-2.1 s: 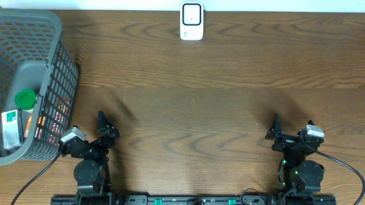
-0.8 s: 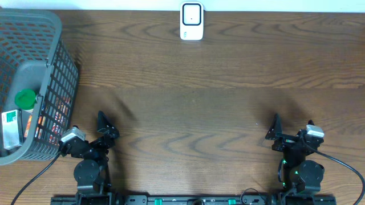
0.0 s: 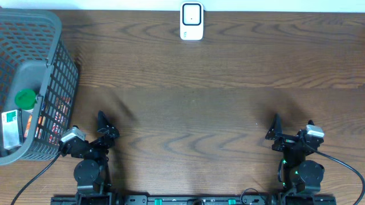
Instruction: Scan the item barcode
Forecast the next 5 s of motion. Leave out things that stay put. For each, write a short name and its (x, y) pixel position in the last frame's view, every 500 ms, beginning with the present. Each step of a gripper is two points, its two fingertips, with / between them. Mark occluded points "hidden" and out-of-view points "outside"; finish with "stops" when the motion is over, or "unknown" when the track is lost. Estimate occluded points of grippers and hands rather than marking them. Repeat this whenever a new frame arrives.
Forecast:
robot's left gripper: (76, 126)/(100, 113) (76, 126)/(100, 112) (93, 120)/(120, 114) (90, 91)/(123, 91) outside/(42, 23) outside/(15, 37) outside outside/(12, 78) (13, 113)/(30, 90) (17, 114)/(33, 92) (23, 118)/(39, 97)

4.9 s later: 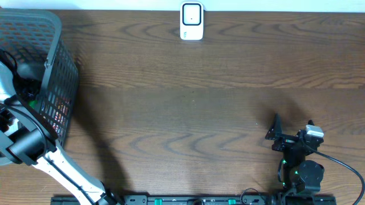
small jar with green lid: (26, 101) (26, 101) (24, 100) (29, 58) (120, 56) (171, 80) (187, 106) hidden (188, 111) stops
robot's left gripper: (23, 118)/(39, 97) (26, 115)/(37, 100) (11, 107)/(22, 90) outside/(8, 44) (117, 54)/(135, 40) (167, 84)/(187, 82) (181, 103)/(198, 109) (182, 110)/(196, 128) (175, 92)/(195, 112) (120, 74)/(154, 77) outside/(5, 82)

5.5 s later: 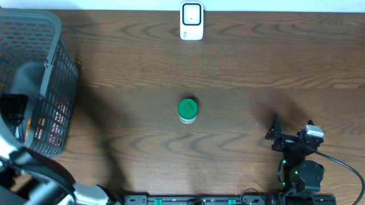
small orange box: (34, 128) (34, 128) hidden hidden hidden hidden hidden hidden hidden (124, 97) (162, 121)
robot's left gripper: (16, 141)/(23, 112) (23, 146)/(28, 120) (28, 144)/(32, 118) (32, 142)/(37, 116) (22, 127)/(25, 116) (17, 136)/(23, 106) (34, 134)/(39, 114) (33, 126)/(35, 120) (18, 96)/(19, 87) (121, 98)/(127, 92) (151, 111)/(159, 107)

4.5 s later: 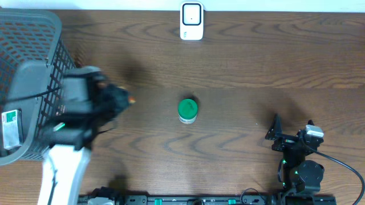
small orange box: (124, 97) (162, 121) (177, 131) stops
red candy bar: hidden (58, 121) hidden (58, 121) (58, 121) (58, 121) (58, 121) (58, 121) (56, 121) (51, 121) (49, 120)
robot's left gripper: (121, 98)/(127, 92) (151, 111)/(159, 107) (96, 67)/(124, 51) outside outside/(3, 99) (16, 120)/(42, 100) (31, 128)/(57, 112) (36, 129)/(60, 116) (30, 133)/(55, 119) (23, 139)/(47, 122) (21, 134)/(45, 116)

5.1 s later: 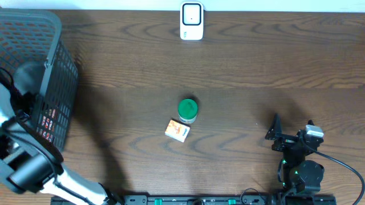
red candy bar: (48, 120) (48, 121) (49, 122) (50, 123) (48, 122) (29, 109) (29, 86) (99, 83) (147, 105) (156, 120) (156, 120)
robot's left gripper: (21, 128)/(46, 110) (30, 126)/(57, 113) (35, 130)/(61, 118) (42, 128)/(58, 119) (45, 126)/(53, 121) (7, 99)/(16, 92) outside/(10, 63) (101, 83)/(110, 79) (147, 106)/(155, 105) (147, 111)/(161, 108) (89, 73)/(124, 69)

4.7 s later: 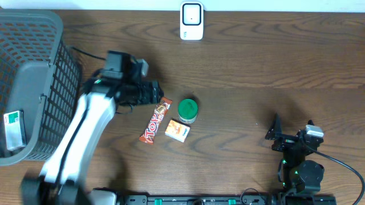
white and green box: (15, 130) hidden hidden (15, 130) (15, 130) (15, 130) (15, 130) (17, 129) (19, 126) (22, 122) (21, 94)
robot's left gripper: (139, 91)/(161, 90) (34, 93)/(70, 73) outside outside outside/(21, 112) (4, 127)/(35, 116) outside/(17, 124) (5, 143)/(31, 129) (14, 136)/(27, 129) (20, 128)/(33, 122) (2, 95)/(18, 89)

